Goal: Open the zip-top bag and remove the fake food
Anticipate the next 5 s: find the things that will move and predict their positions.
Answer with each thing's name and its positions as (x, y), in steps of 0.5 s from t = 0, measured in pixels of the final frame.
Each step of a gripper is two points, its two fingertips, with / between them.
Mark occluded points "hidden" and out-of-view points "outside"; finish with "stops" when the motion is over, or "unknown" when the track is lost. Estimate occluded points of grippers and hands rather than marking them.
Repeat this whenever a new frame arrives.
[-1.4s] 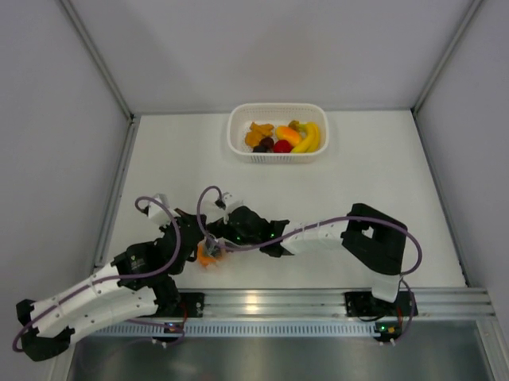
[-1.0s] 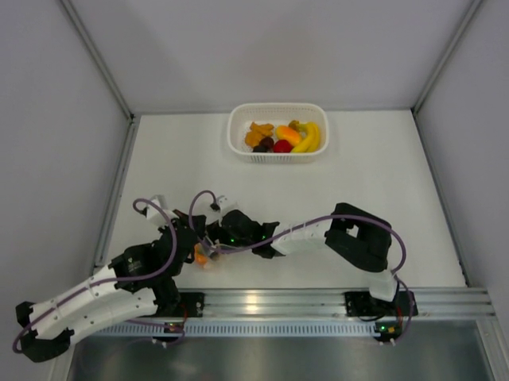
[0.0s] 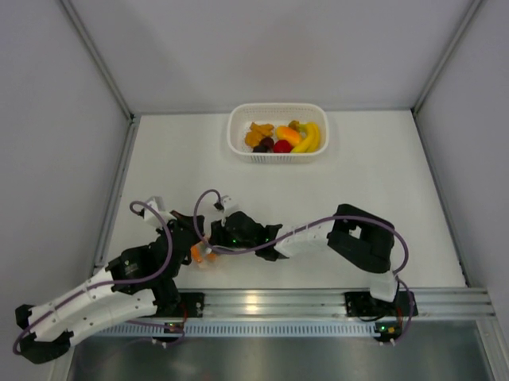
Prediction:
orange fake fruit with green leaves: (204, 251) (218, 242) (235, 235) (239, 224) (248, 222) (261, 202) (282, 154) (291, 129) (278, 126) (261, 121) (248, 124)
clear zip-top bag: (211, 240) (219, 238) (236, 235) (241, 233) (244, 229) (246, 226) (248, 225) (243, 224) (239, 221) (226, 216) (206, 208)
robot's left gripper: (201, 217)/(201, 217) (202, 217)/(202, 217) (216, 215)/(216, 215) (225, 214)/(225, 214) (225, 213)/(225, 213) (225, 212)/(225, 212) (224, 212)/(224, 212) (222, 211)/(222, 211) (216, 209)/(216, 209) (201, 203)/(201, 203) (188, 185)/(188, 185)
robot's right gripper: (208, 246)/(214, 242) (224, 237)/(231, 233) (237, 232)/(244, 227) (241, 221)/(248, 215) (252, 218)/(259, 212) (258, 208)/(266, 202) (292, 146)/(301, 143) (299, 121)/(307, 121) (281, 114)/(288, 114) (273, 117)/(296, 115) (310, 117)/(336, 119)

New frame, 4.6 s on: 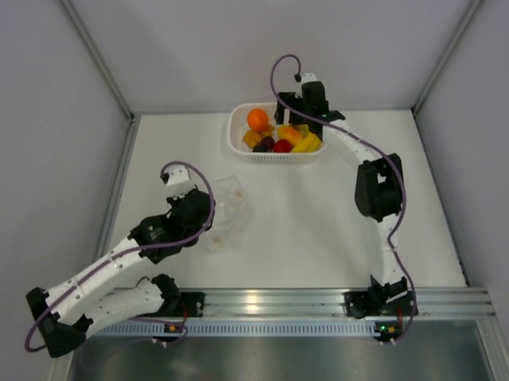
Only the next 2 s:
orange fake fruit with green leaves: (258, 120) (247, 125) stops
clear zip-top bag: (223, 214) (204, 206) (225, 209) (233, 214) (237, 217)
robot's left gripper: (199, 200)/(199, 200) (190, 185)/(190, 185) (224, 196)/(232, 195) (214, 190)/(243, 186) (167, 187)/(198, 181)
robot's right gripper: (274, 118)/(297, 116) (313, 121)/(339, 123) (333, 161)/(357, 163) (354, 178)/(383, 180) (367, 189)/(402, 189)

